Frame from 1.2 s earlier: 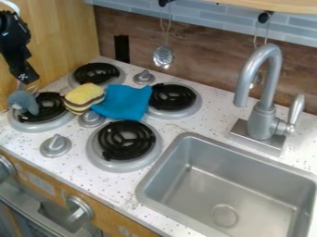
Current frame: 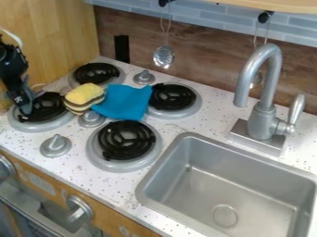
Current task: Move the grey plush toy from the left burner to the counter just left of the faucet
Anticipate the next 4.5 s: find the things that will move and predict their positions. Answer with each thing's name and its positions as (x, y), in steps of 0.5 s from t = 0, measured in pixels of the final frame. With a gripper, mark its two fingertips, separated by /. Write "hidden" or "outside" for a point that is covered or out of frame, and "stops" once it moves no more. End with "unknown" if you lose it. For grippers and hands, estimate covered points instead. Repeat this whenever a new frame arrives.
grey plush toy: (22, 99) (21, 100) (22, 102) (26, 89) (41, 73) (80, 74) (148, 90) (182, 100) (191, 101) (202, 112)
black robot gripper: (26, 113)/(28, 97) (22, 114)/(24, 100) (17, 113)/(21, 103) (19, 99)/(24, 89) (33, 83)/(38, 74) (71, 84)/(77, 75) (140, 101)/(146, 91) (174, 111)/(181, 101) (180, 113)/(188, 102) (185, 126)/(193, 97)

